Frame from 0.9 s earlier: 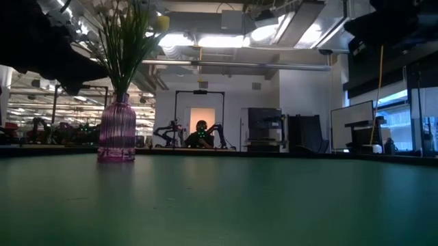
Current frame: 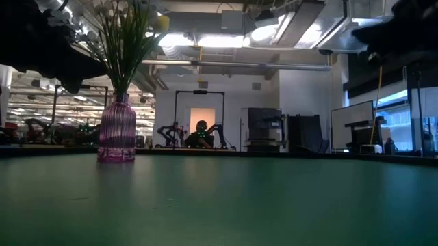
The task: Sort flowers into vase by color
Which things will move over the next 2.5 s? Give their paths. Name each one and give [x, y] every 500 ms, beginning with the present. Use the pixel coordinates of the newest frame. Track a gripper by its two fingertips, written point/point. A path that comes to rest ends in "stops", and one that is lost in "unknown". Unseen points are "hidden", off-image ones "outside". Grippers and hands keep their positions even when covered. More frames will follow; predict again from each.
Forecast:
right gripper: [351, 33]/[354, 31] [345, 51]/[348, 48] [339, 68]/[341, 64] [337, 71]/[340, 68] stops

